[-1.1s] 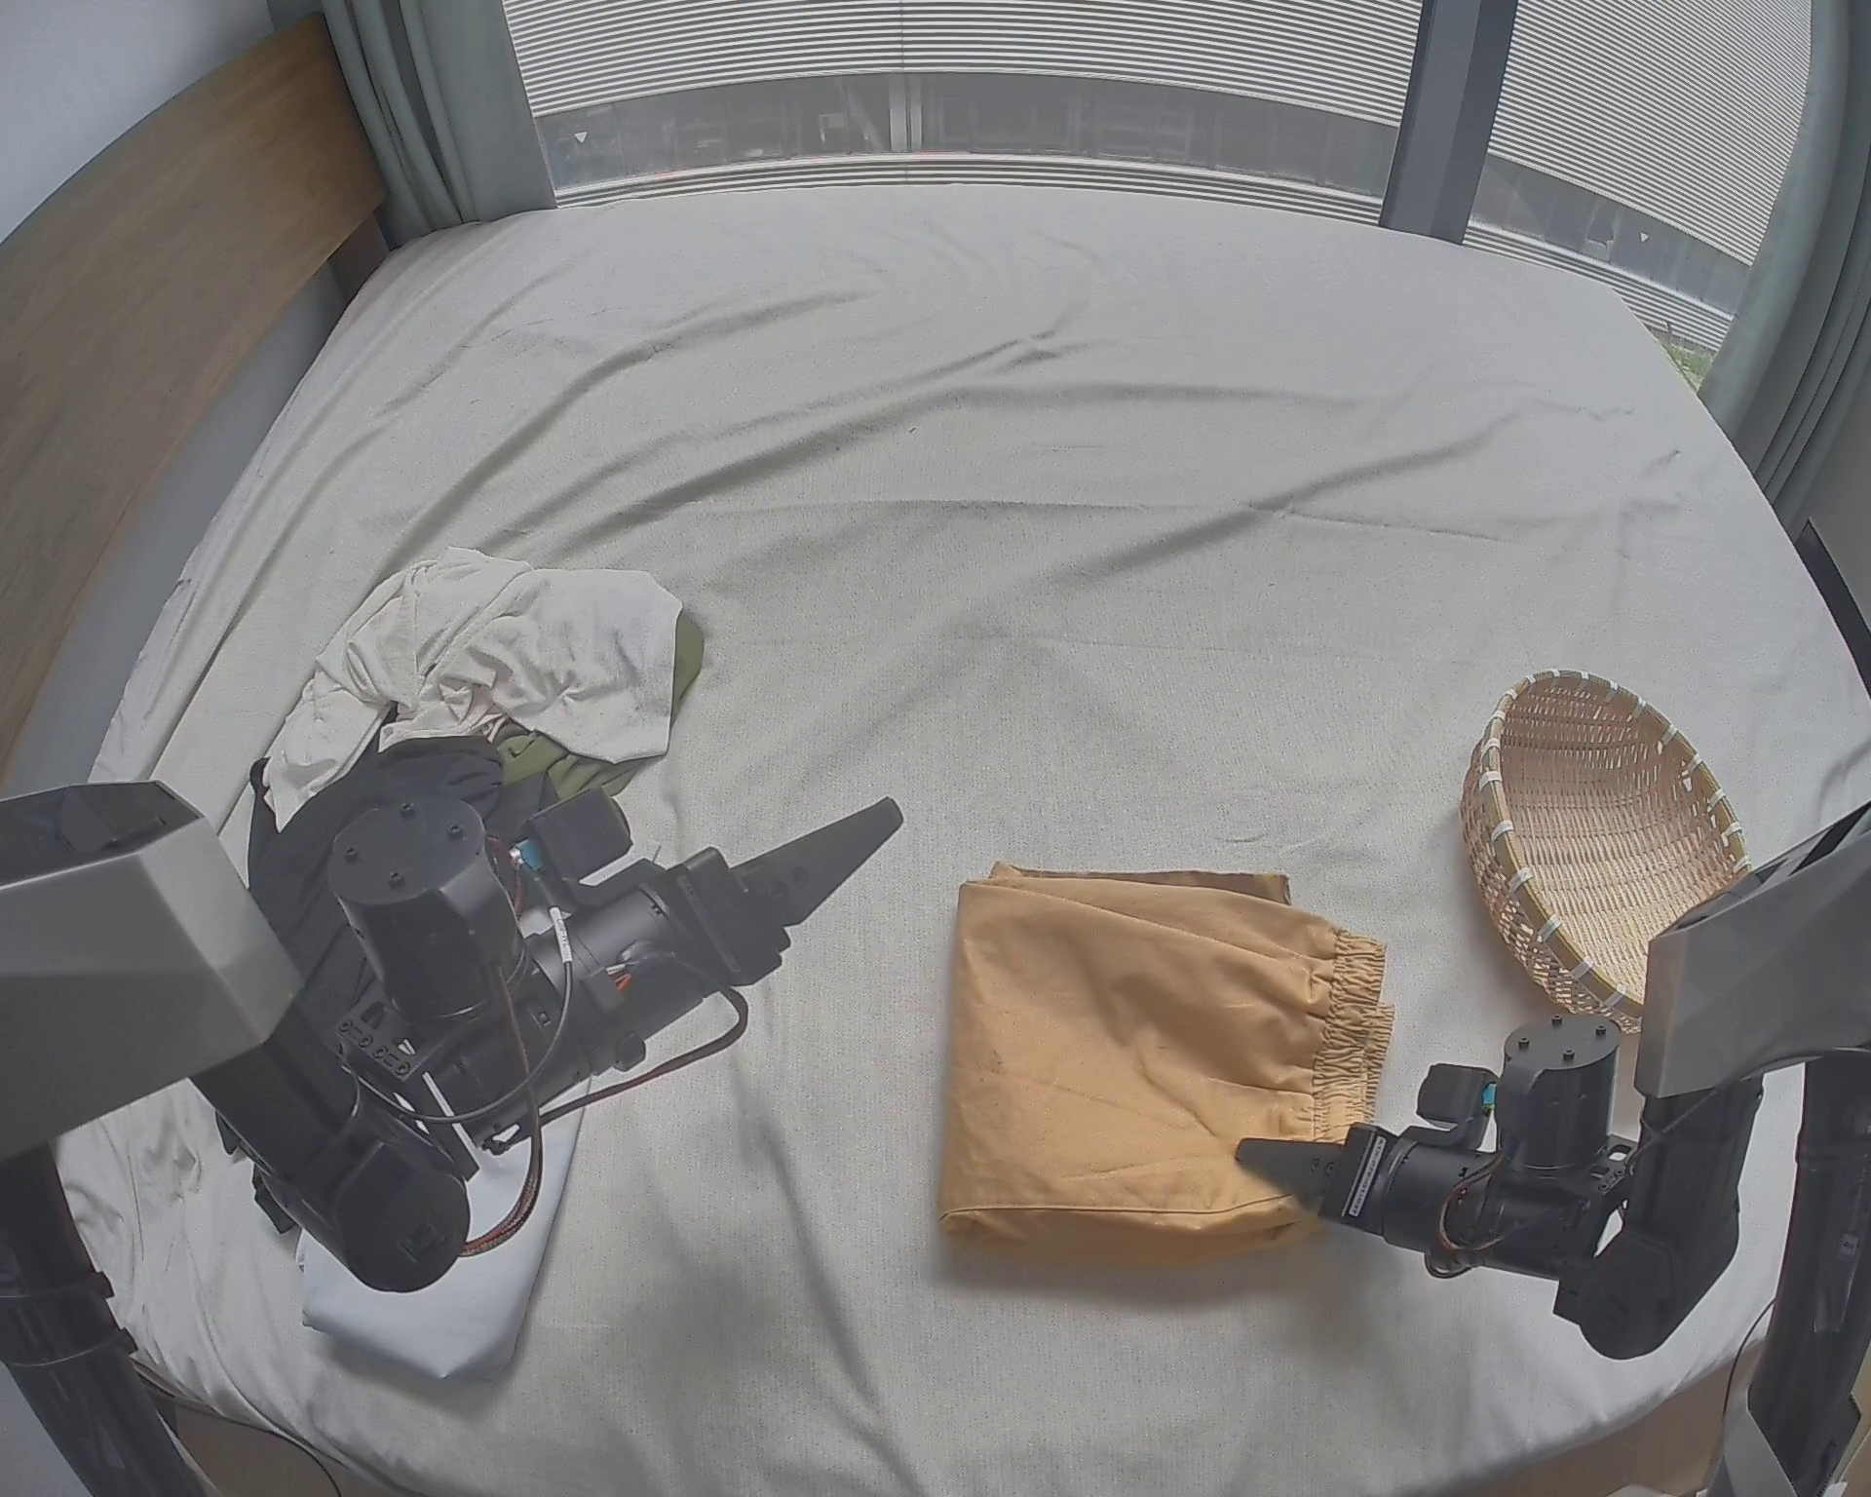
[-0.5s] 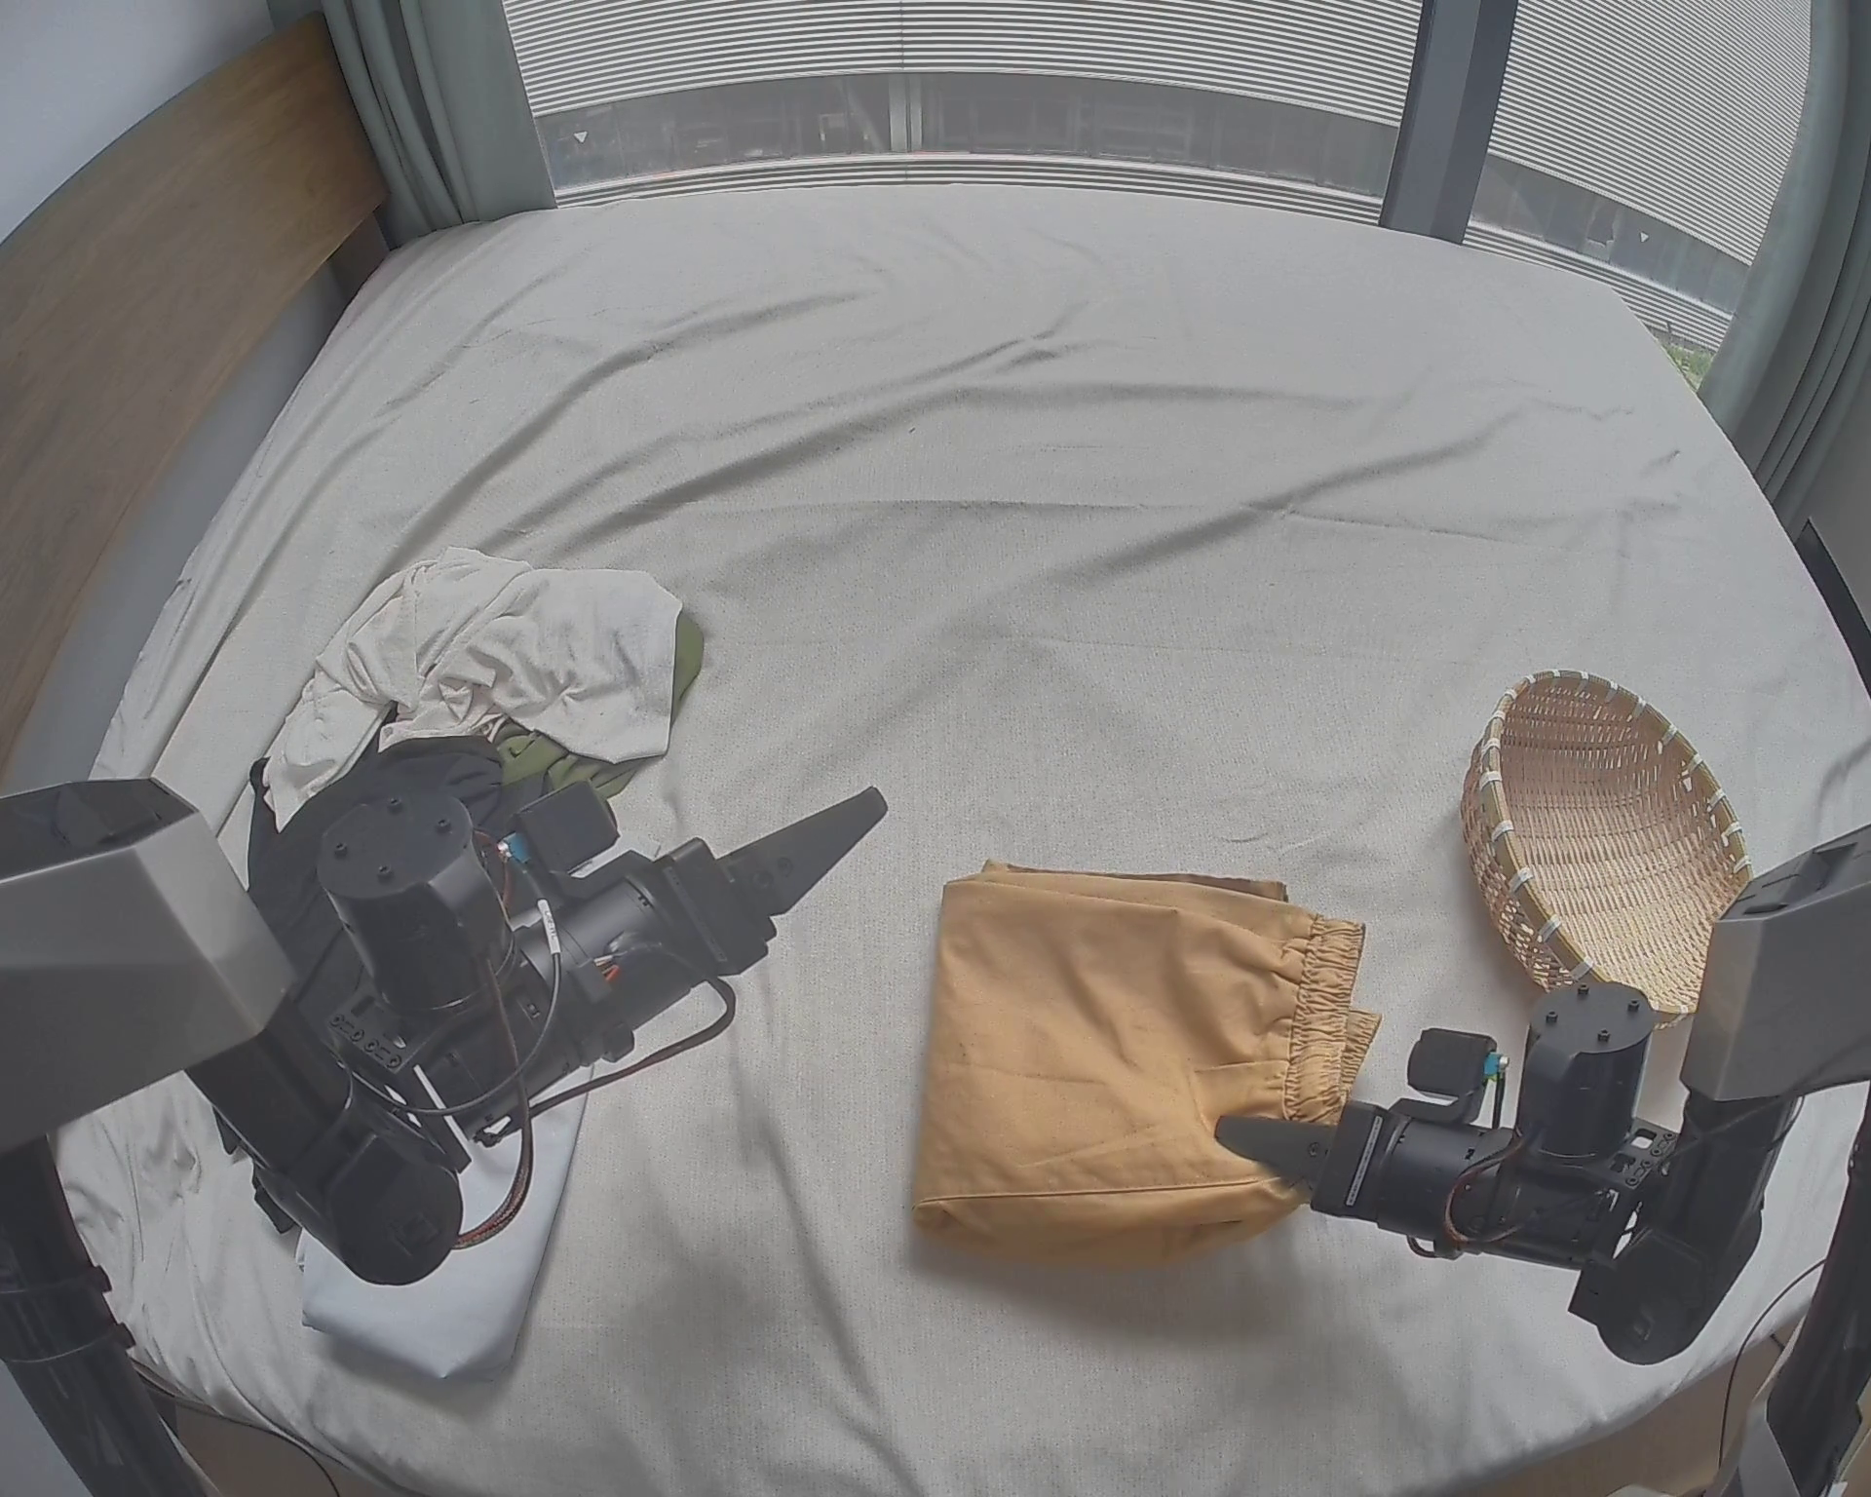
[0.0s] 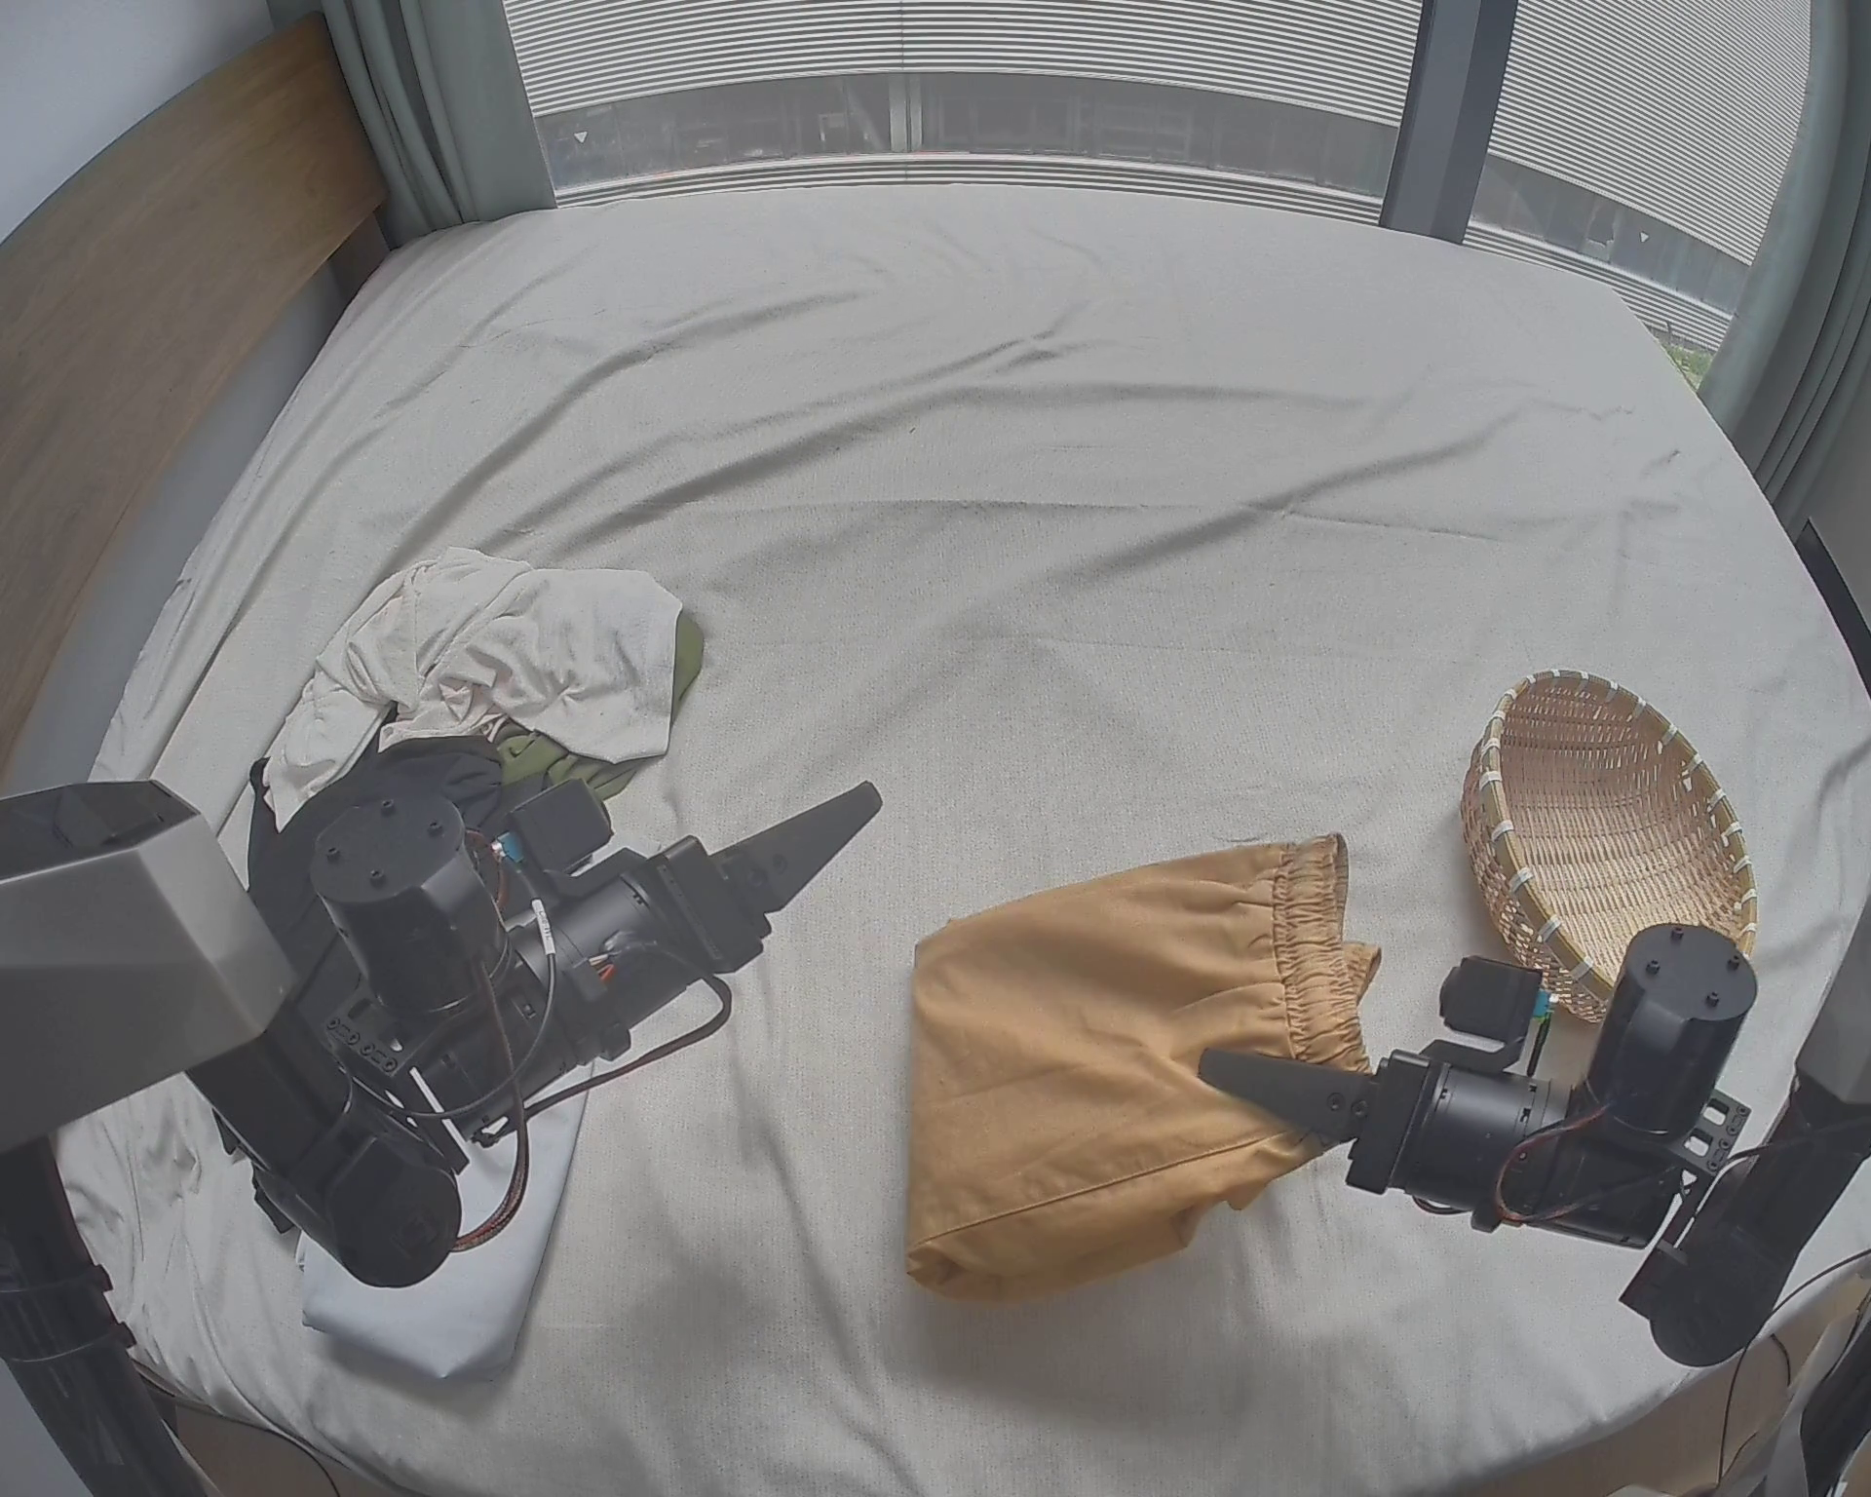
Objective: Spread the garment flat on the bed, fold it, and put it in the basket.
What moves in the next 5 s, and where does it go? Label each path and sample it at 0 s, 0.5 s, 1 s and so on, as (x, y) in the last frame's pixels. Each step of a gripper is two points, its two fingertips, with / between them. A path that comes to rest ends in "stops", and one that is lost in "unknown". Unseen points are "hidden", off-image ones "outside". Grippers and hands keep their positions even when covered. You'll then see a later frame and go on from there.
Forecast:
tan folded shorts: (1120, 1058) (1166, 1003) (1210, 939) (1352, 845) (1494, 752) (1600, 710) (1636, 745) (1636, 771) (1630, 803) (1636, 850) (1633, 861)
robot's left gripper: (773, 835)/(869, 797) (768, 831)/(863, 794) (768, 830)/(862, 793) (767, 828)/(862, 791) (768, 828)/(862, 791) (770, 834)/(865, 798) (772, 837)/(868, 801) (771, 838)/(867, 802) (771, 835)/(866, 799) (775, 829)/(871, 794) (706, 760)/(809, 737)
robot's right gripper: (1213, 1045)/(1225, 1046) (1268, 974)/(1274, 973) (1331, 914)/(1333, 909) (1489, 723)/(1482, 722) (1596, 621)/(1602, 627) (1683, 636)/(1694, 644) (1726, 689)/(1739, 697) (1727, 712)/(1741, 721) (1706, 707)/(1776, 738) (1705, 655)/(1773, 682) (1498, 796)/(1557, 750)

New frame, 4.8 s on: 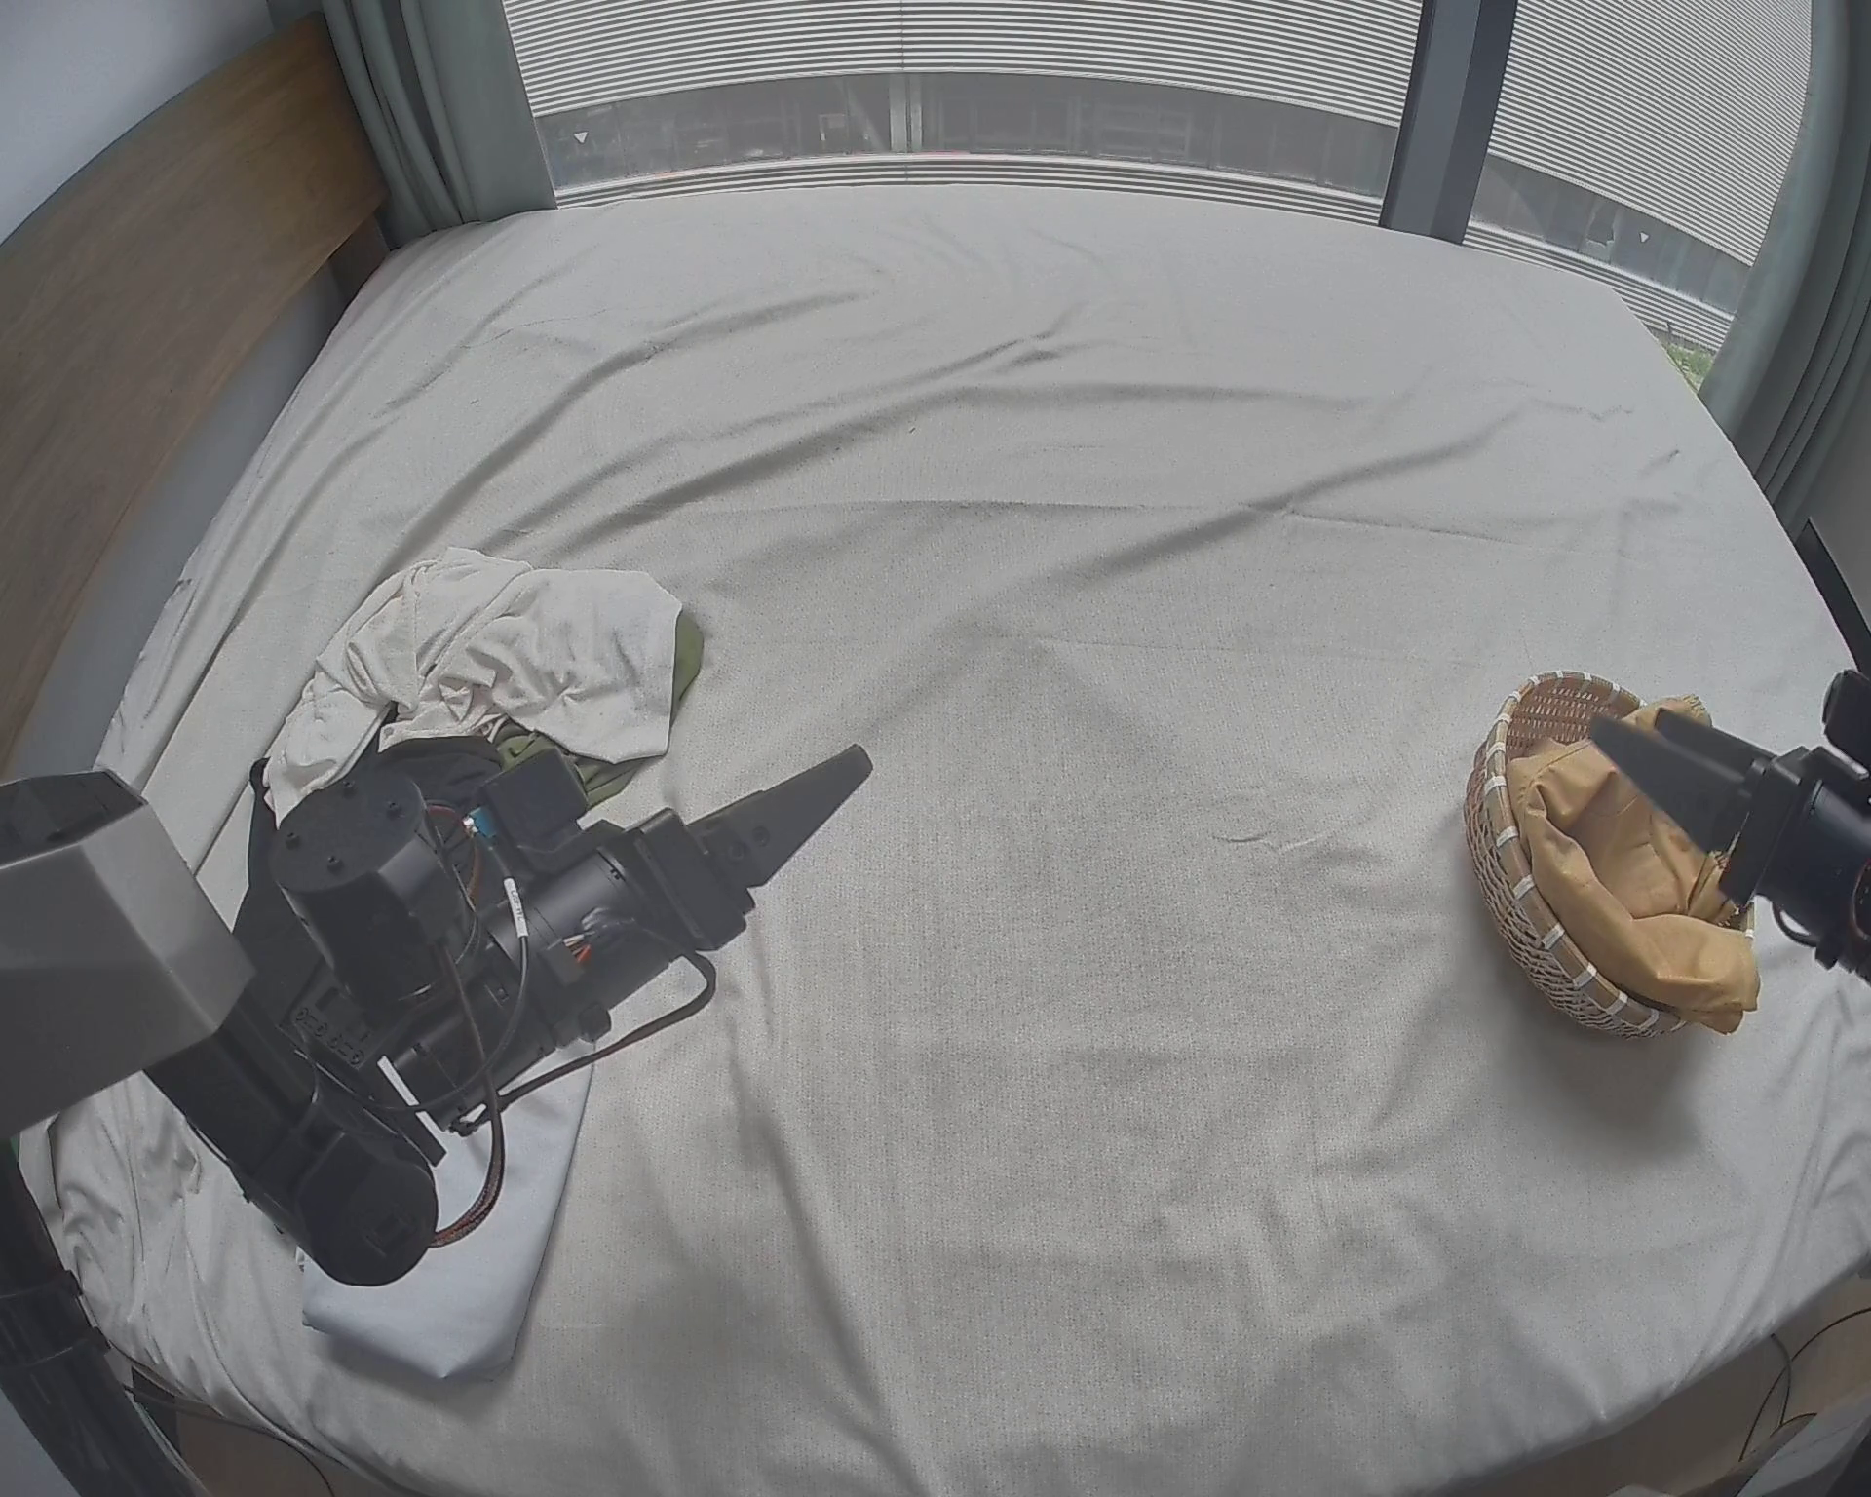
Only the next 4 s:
robot's left gripper: (752, 787)/(848, 752) (666, 765)/(772, 770) (506, 843)/(611, 913) (338, 1100)/(437, 1193) (225, 1292)/(328, 1405) (96, 1240)/(227, 1328) (87, 1254)/(222, 1333) stops
robot's right gripper: (1578, 732)/(1641, 718) (1362, 971)/(1422, 858) (1476, 1120)/(1517, 969) (1718, 1140)/(1749, 1026) (1732, 1262)/(1814, 1160) (1781, 1229)/(1869, 1164) (1774, 1241)/(1869, 1162) (1755, 1266)/(1858, 1167) (1767, 1245)/(1864, 1180)

